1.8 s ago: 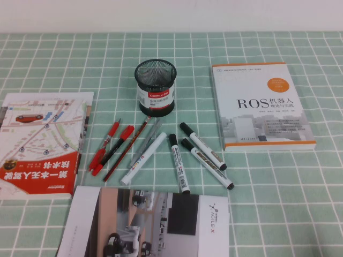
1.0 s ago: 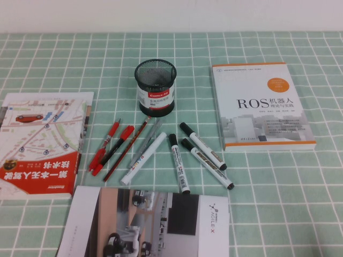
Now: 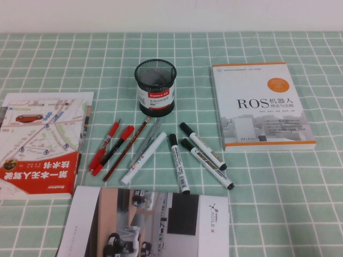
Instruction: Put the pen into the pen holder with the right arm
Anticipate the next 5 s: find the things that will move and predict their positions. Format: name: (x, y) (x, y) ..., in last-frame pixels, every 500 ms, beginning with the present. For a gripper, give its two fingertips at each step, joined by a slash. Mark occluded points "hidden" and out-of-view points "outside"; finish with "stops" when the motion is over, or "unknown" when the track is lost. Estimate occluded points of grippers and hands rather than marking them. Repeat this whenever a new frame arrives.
white marker with black cap: (203, 146) (203, 146) (203, 146) (203, 146) (203, 146) (203, 146) (203, 146) (206, 144) (199, 131) (182, 81) (160, 15)
black robot gripper: outside outside outside outside outside (203, 127)/(191, 116) (201, 141)/(191, 131) (200, 146)/(193, 136) (191, 133)/(187, 123) (176, 84)/(176, 74) (165, 16)/(162, 12)

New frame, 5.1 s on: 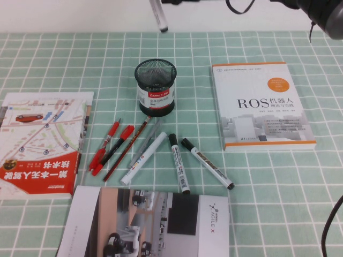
white marker with black cap: (155, 1) (151, 0) hidden hidden (171, 0) (166, 0) (166, 1) (182, 3) (154, 16) (156, 31) (159, 42)
black robot gripper: (163, 2)/(160, 0) (160, 0)/(152, 0) outside outside outside outside (155, 2)/(163, 0) (167, 2)/(179, 0) (148, 8)/(157, 4) (151, 29)/(160, 23) (154, 43)/(163, 36)

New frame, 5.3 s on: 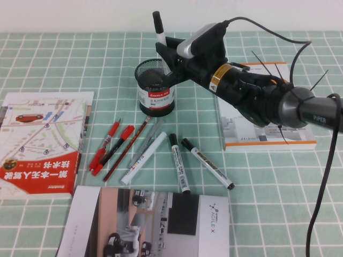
white marker with black cap: (162, 44) (147, 78) (158, 76) (155, 76) (152, 77) stops
black robot gripper: (157, 46)/(166, 39) (155, 46)/(169, 36) (173, 23)/(176, 19) (225, 41)/(229, 34) (277, 60)/(282, 48) (272, 84)/(278, 74) outside outside outside outside outside

